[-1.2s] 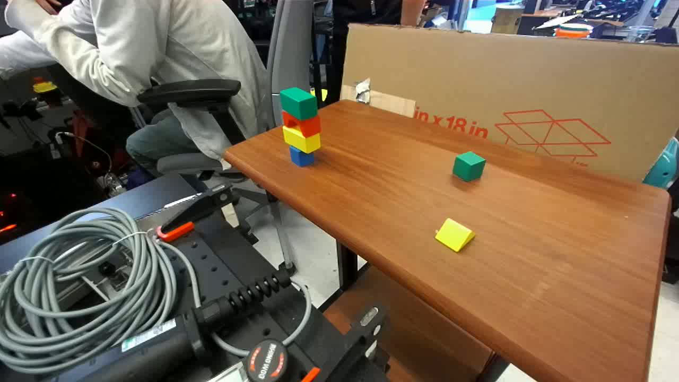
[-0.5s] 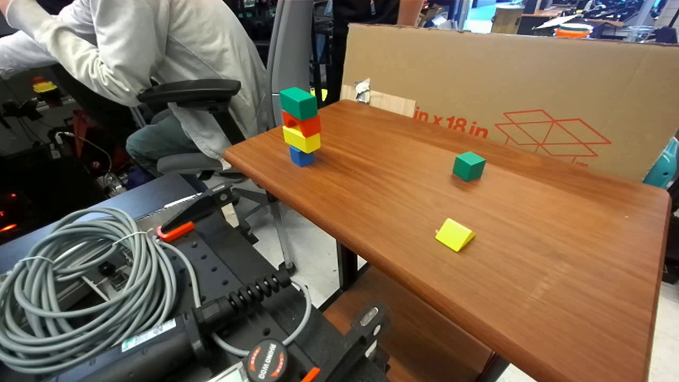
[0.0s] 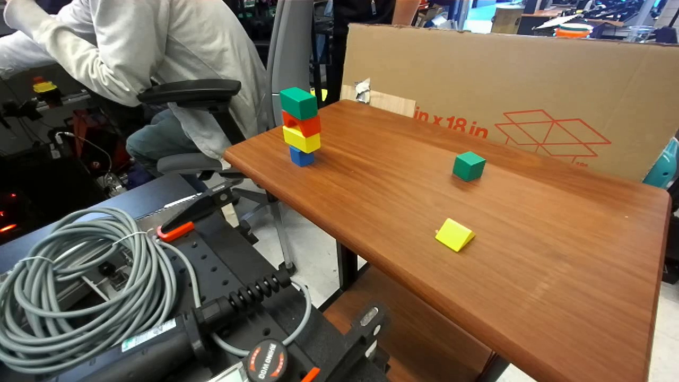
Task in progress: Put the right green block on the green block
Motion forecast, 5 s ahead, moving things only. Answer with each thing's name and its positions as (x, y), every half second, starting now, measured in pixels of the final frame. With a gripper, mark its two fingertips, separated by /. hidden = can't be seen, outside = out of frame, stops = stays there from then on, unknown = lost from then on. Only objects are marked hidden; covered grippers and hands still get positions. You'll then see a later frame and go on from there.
small green cube: (469, 167) (469, 167) (469, 167) (469, 167) (469, 166) (468, 166) (467, 166) (444, 139) (412, 103) (381, 67) (336, 57)
black Robotiq gripper: outside (435, 42)/(609, 69) (430, 65)/(567, 101) (425, 112)/(512, 151) (428, 141)/(491, 172) (435, 152)/(484, 174) (443, 162)/(477, 177) (425, 137)/(452, 150) (398, 100)/(421, 113) (371, 63)/(389, 76) (327, 54)/(344, 67)

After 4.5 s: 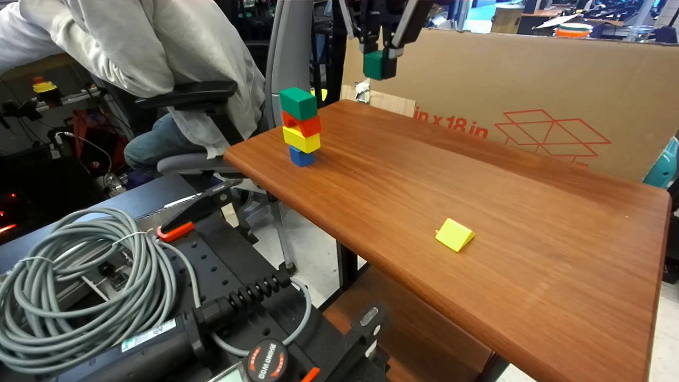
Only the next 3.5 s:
small green cube: (379, 65) (333, 57) (318, 62) (305, 68) (292, 66) (291, 67) (294, 72) (296, 81)
black Robotiq gripper: (369, 60)/(387, 73) (324, 54)/(341, 66) (310, 58)/(325, 72) (297, 62)/(312, 77) (284, 60)/(299, 75) (283, 61)/(298, 77) (285, 67)/(301, 83) (286, 72)/(307, 88)

